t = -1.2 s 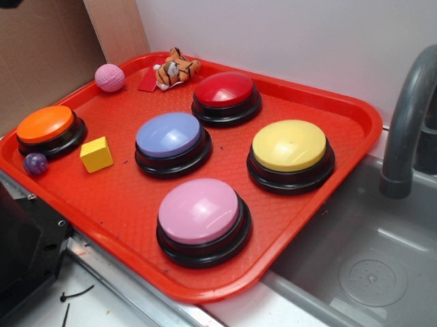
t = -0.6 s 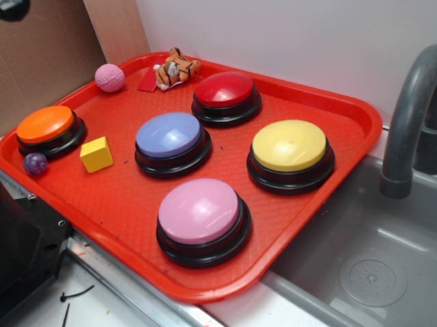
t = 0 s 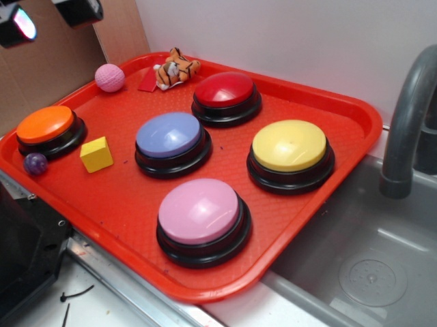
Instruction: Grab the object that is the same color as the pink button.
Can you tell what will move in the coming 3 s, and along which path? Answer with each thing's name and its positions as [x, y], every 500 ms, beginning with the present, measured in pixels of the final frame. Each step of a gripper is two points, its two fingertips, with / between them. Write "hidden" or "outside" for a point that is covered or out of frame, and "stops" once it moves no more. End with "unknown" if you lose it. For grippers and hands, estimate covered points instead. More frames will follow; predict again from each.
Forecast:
pink textured ball: [109, 78] [109, 78] [109, 78] [117, 74] [122, 72] [124, 69] [124, 55]
robot's right gripper: [29, 40]/[84, 24] [63, 72]/[102, 42] [72, 90]/[96, 60] [90, 84]/[114, 56] [105, 84]/[122, 65] [108, 80]/[126, 70] [121, 45]/[143, 38]

